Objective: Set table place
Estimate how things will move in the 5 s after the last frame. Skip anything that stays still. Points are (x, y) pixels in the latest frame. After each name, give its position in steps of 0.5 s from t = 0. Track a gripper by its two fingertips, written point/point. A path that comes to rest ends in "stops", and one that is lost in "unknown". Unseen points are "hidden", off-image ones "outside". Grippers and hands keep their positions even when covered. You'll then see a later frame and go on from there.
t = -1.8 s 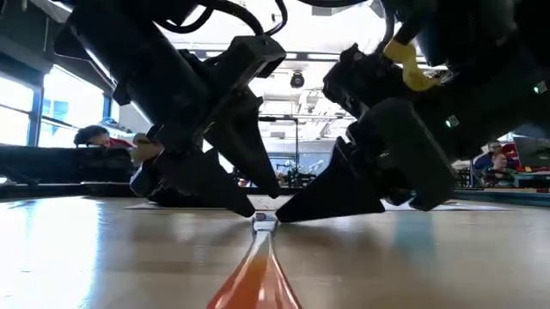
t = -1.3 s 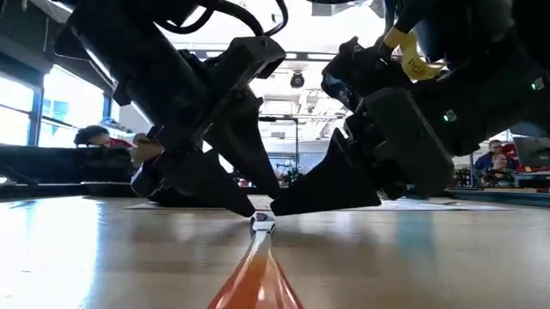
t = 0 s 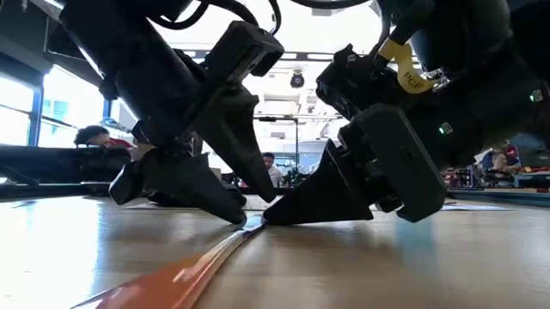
orange-handled table knife: (176, 276) (141, 264) (107, 252) (90, 249) (109, 230) (124, 185) (202, 121) (249, 89) (262, 62) (276, 35) (295, 60)
left gripper: (243, 221)/(272, 199) (249, 218)/(279, 197) (254, 214)/(287, 195) (256, 213)/(287, 201) (261, 215)/(273, 209) (257, 153)/(262, 150) (277, 23)/(284, 17) outside outside outside outside
right gripper: (266, 221)/(264, 215) (260, 222)/(260, 217) (255, 223)/(257, 218) (252, 223)/(255, 218) (263, 201)/(266, 197) (297, 112)/(294, 106) outside (324, 86)/(325, 62) (316, 55)/(316, 34) (308, 23)/(306, 6) (269, 21)/(269, 7)

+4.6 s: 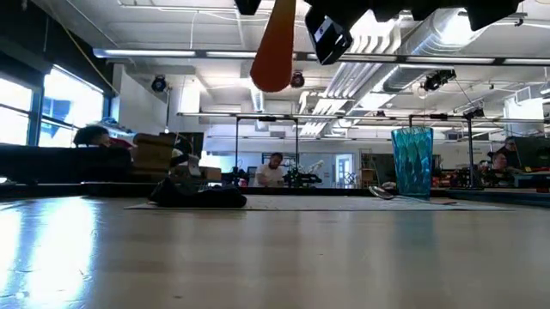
orange-handled table knife: (278, 30) (295, 54) (301, 26) (310, 12) (305, 12) (298, 17) (298, 17) (297, 12) (295, 3) hidden hidden
left gripper: outside outside outside (279, 35)/(291, 18) (291, 40)/(306, 27) (292, 54)/(306, 46) (290, 52)/(302, 47) (293, 40)/(305, 36) (300, 21)/(313, 16) outside outside
right gripper: (306, 17)/(304, 0) (275, 18)/(273, 5) (300, 3)/(294, 0) (311, 4)/(309, 0) (306, 6)/(303, 1) (299, 11)/(295, 3) (300, 13)/(294, 3) outside outside outside outside

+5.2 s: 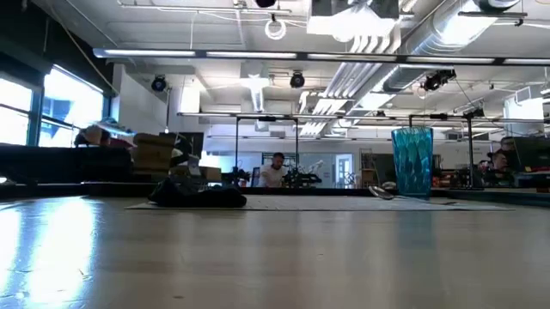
orange-handled table knife: hidden hidden hidden hidden hidden hidden (335, 7) (339, 215) (314, 222) stops
left gripper: outside outside outside outside outside outside (323, 0)/(327, 0) (323, 1)/(325, 0) (278, 64)/(274, 42) (264, 67)/(260, 44) (251, 69)/(247, 46)
right gripper: outside outside outside outside outside outside outside outside (358, 53)/(352, 50) (370, 130)/(361, 124) (381, 207)/(370, 199)

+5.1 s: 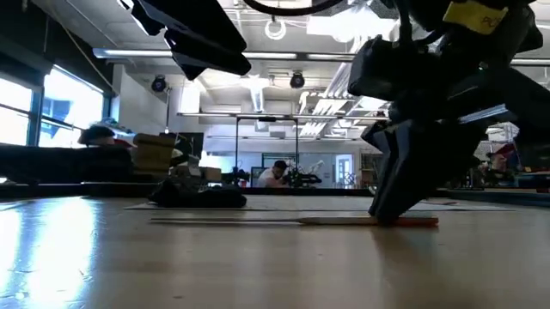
orange-handled table knife: (314, 221) (417, 234) (443, 271) (446, 273) (447, 274) (447, 274) (447, 275) (447, 275) (447, 275) (444, 275) (442, 274)
left gripper: (248, 70)/(244, 46) (229, 128)/(232, 124) (241, 187)/(245, 181) (265, 182)/(271, 176) (285, 189)/(291, 184) (302, 205)/(307, 200) (319, 221)/(324, 215) (318, 219)/(324, 213) (312, 222)/(318, 215) stops
right gripper: (383, 222)/(372, 214) (438, 229)/(425, 226) (425, 167)/(416, 164) (376, 171)/(369, 166) (359, 185)/(349, 175) (364, 204)/(347, 189) (369, 223)/(345, 203) (360, 223)/(336, 205) (354, 222)/(330, 204) (348, 215)/(324, 191) (343, 219)/(320, 197)

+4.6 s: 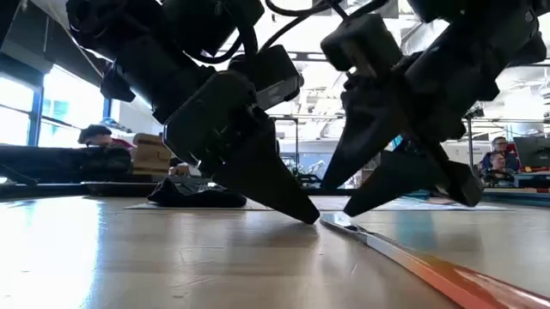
orange-handled table knife: (443, 275) (442, 274) (439, 274) (435, 274) (433, 274) (432, 274) (431, 275) (431, 275) (431, 275) (430, 273) (426, 269)
left gripper: (312, 222)/(318, 215) (309, 224)/(315, 217) (312, 222)/(319, 202) (312, 217)/(321, 195) (298, 194)/(313, 173) (289, 194)/(309, 173) (287, 218)/(310, 201) (286, 218)/(309, 197) (284, 218)/(308, 194) (281, 219)/(304, 194) (273, 218)/(291, 199)
right gripper: (347, 214)/(323, 188) (342, 220)/(319, 199) (339, 222)/(317, 203) (338, 223)/(316, 202) (337, 223)/(317, 204) (332, 224)/(319, 210) (324, 227)/(321, 217) (318, 225)/(314, 217) (312, 224)/(308, 217) (308, 223)/(303, 216) (308, 223)/(303, 216)

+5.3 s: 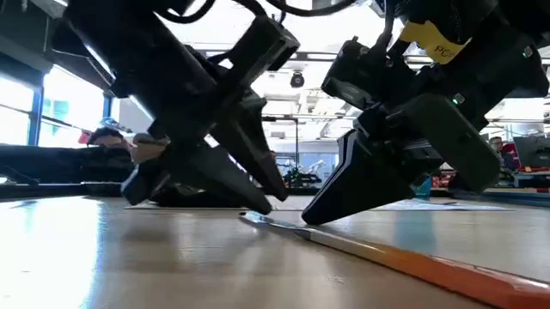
left gripper: (269, 211)/(284, 198) (247, 221)/(278, 197) (244, 222)/(275, 198) (251, 222)/(282, 200) (259, 222)/(288, 201) (265, 216)/(295, 194) (272, 209)/(301, 184) (272, 205)/(302, 179) (264, 209)/(293, 183) (267, 206)/(299, 183) (267, 206)/(299, 183)
right gripper: (308, 223)/(303, 216) (308, 213)/(304, 206) (350, 194)/(344, 187) (363, 213)/(351, 205) (376, 231)/(358, 224) (365, 224)/(349, 217) (348, 211)/(336, 204) (327, 196)/(320, 189) (316, 207)/(310, 199) (321, 203)/(316, 196) (318, 218)/(313, 210)

